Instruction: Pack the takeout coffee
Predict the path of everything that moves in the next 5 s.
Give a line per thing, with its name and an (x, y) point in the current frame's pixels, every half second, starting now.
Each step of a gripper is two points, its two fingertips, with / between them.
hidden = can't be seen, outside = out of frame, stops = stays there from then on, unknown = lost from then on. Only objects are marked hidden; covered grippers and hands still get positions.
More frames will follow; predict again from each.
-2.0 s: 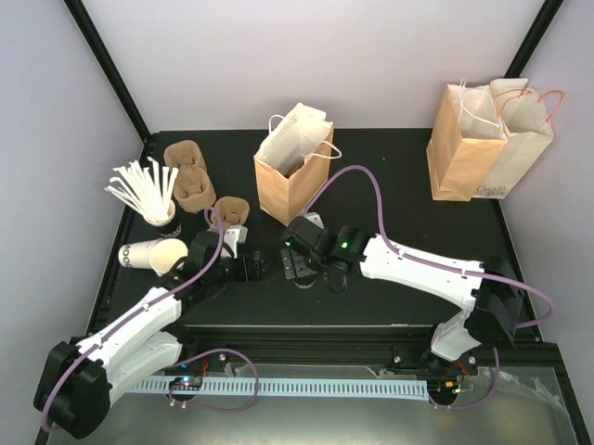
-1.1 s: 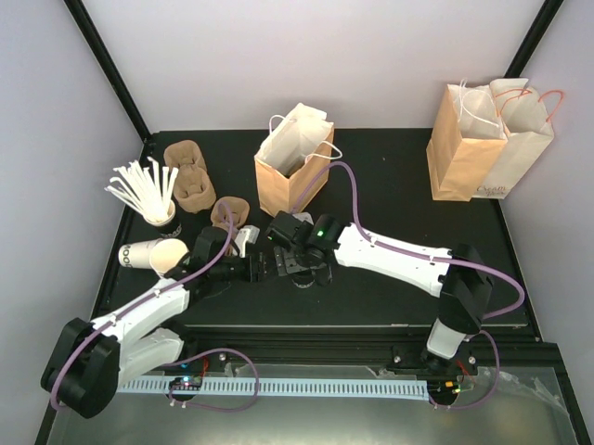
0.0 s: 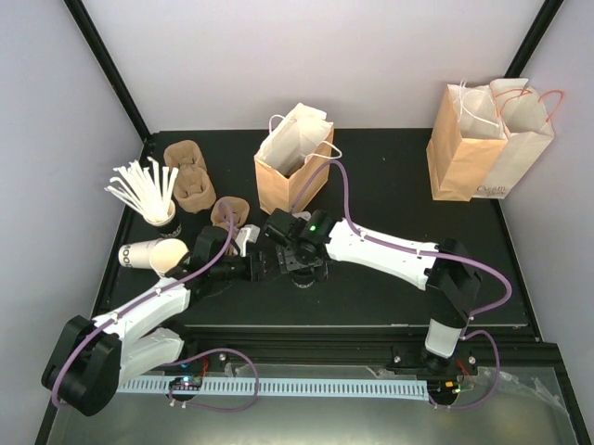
black lidded coffee cup: (303, 274) (303, 274) (308, 276) (310, 276) (310, 276) (310, 276) (311, 276) (313, 275) stops
left gripper: (280, 263)/(280, 268) (280, 263)/(280, 268) (281, 263)/(281, 268) (281, 261)/(281, 265) (282, 257)/(282, 262) (285, 254)/(285, 259) (289, 254)/(289, 259) (293, 253)/(293, 258) (296, 253)/(296, 259) stops
right gripper: (292, 274)/(315, 271) (292, 274)/(315, 271) (297, 277)/(319, 270) (299, 279)/(321, 270) (299, 279)/(321, 269) (299, 279)/(321, 269) (300, 279)/(322, 269) (303, 278)/(324, 268) (305, 277)/(327, 268) (305, 278)/(326, 270) (305, 279)/(325, 274)

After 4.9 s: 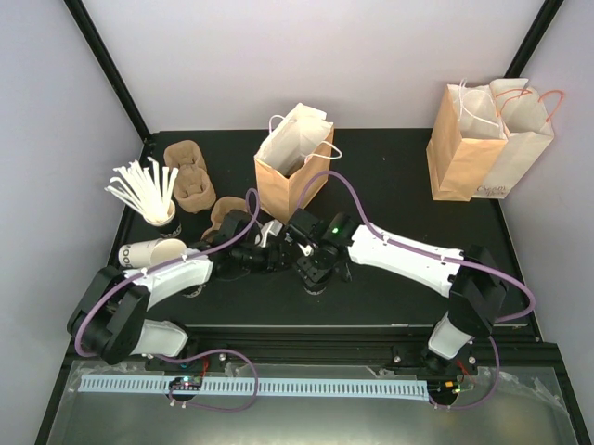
left gripper: (296, 258)/(296, 263) (297, 255)/(297, 261) (298, 255)/(298, 261) (299, 255)/(299, 261) (301, 256)/(301, 261) (302, 256)/(302, 262) (299, 257)/(299, 263) (294, 270)/(294, 275) (297, 281)/(297, 289) (301, 285)/(301, 294) (305, 286)/(306, 295)

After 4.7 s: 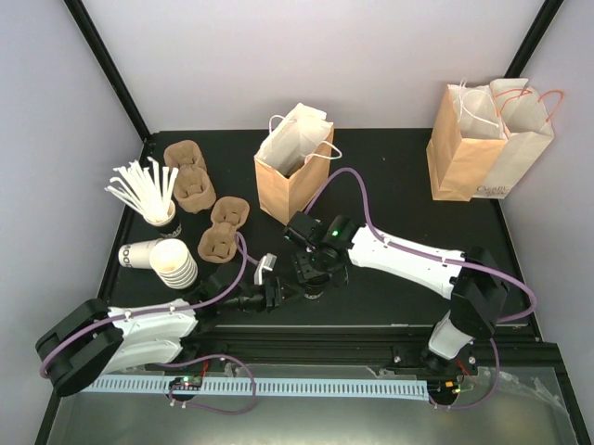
black lidded coffee cup: (313, 282) (313, 282) (313, 282) (313, 282) (313, 282) (314, 281) (317, 279) (320, 276) (333, 272) (346, 271) (352, 271)
left gripper: (303, 287)/(303, 296) (306, 285)/(306, 294) (307, 284)/(309, 292) (309, 283)/(311, 292) (310, 283)/(312, 293) (308, 285)/(310, 294) (302, 287)/(304, 295) (297, 289)/(298, 296) (296, 283)/(297, 289) (297, 271)/(297, 276) (293, 257)/(293, 263)
right gripper: (302, 280)/(326, 274) (301, 281)/(325, 275) (301, 282)/(325, 275) (301, 283)/(324, 276) (300, 285)/(324, 278) (301, 283)/(324, 277) (304, 279)/(328, 273) (308, 275)/(332, 269) (322, 265)/(348, 266) (338, 257)/(364, 267) (347, 253)/(371, 267)

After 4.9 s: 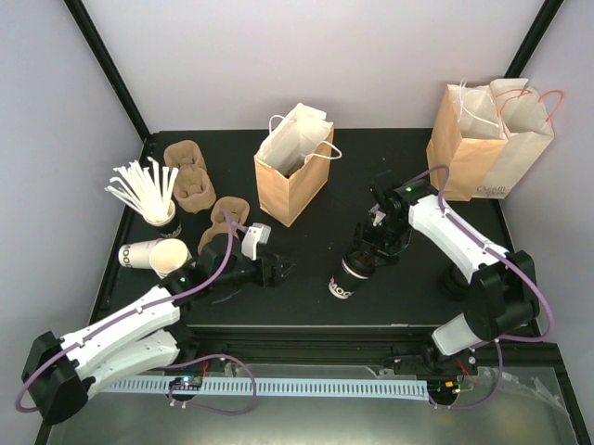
black lidded coffee cup: (352, 273) (353, 255) (355, 236) (357, 222) (361, 230) (364, 222) (368, 205) (377, 194) (388, 191) (373, 206) (350, 234)
brown paper bag with white handles: (293, 167) (293, 167) (293, 167) (293, 167) (293, 167) (293, 167) (295, 167) (302, 188) (314, 224) (315, 231) (317, 238)
left gripper: (295, 262)/(294, 268) (283, 221)/(282, 228) (270, 179)/(270, 189) (261, 144)/(261, 155) (271, 137)/(269, 148) (285, 142)/(281, 150) (285, 149)/(281, 154) (281, 174)/(278, 177) (281, 213)/(278, 216) (282, 231)/(278, 234) (285, 233)/(281, 236)
right gripper: (346, 256)/(371, 269) (351, 238)/(368, 256) (357, 220)/(365, 244) (362, 207)/(363, 236) (366, 214)/(367, 245) (368, 206)/(369, 237) (373, 188)/(373, 220) (385, 179)/(382, 211) (402, 177)/(394, 209) (391, 191)/(382, 224) (364, 218)/(358, 249)

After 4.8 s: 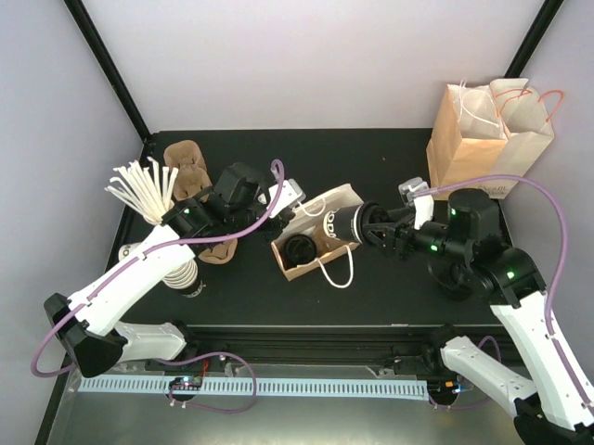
black lidded coffee cup: (355, 223) (339, 254) (336, 271) (334, 258) (333, 263) (338, 260) hidden hidden hidden hidden hidden
brown paper bag with white handles: (316, 233) (318, 248) (324, 262) (325, 260) (326, 260) (327, 263) (330, 262) (332, 261) (335, 264) (341, 269) (343, 273)
left gripper: (283, 230)/(279, 234) (288, 238)/(284, 242) (292, 255)/(288, 259) (296, 256)/(292, 260) (297, 256)/(294, 260) (299, 256)/(295, 260) (299, 256)/(295, 260) (299, 255)/(296, 259) (301, 256)/(298, 260) (305, 257)/(302, 261) (309, 255)/(305, 259)
right gripper: (371, 209)/(365, 240) (349, 237)/(345, 268) (343, 258)/(336, 285) (339, 248)/(327, 270) (330, 253)/(324, 275) (331, 248)/(326, 271) (331, 244)/(325, 267) (337, 244)/(331, 268) (346, 248)/(338, 271) stops

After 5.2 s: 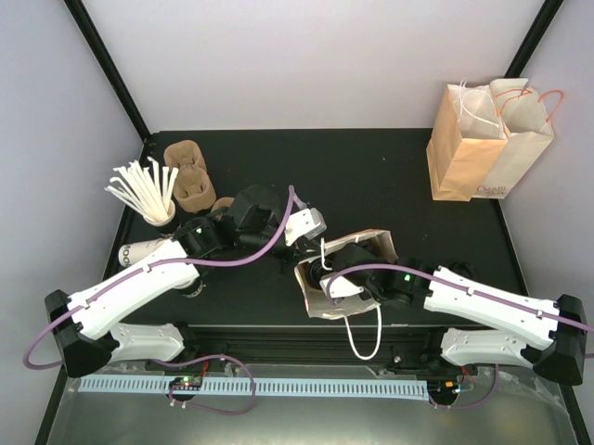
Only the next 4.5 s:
brown paper bag with white handles: (344, 274) (339, 277) (335, 279) (334, 285) (333, 289) stops
left gripper: (310, 254)/(306, 258) (309, 254)/(305, 258) (304, 252)/(299, 256) (302, 254)/(298, 257) (302, 255)/(297, 258) (301, 253)/(296, 256) (301, 250)/(293, 258) (297, 253)/(282, 268) (274, 262)/(260, 278) (274, 265)/(268, 276)
right gripper: (346, 252)/(339, 275) (341, 258)/(336, 281) (333, 264)/(337, 288) (332, 268)/(336, 292) stops

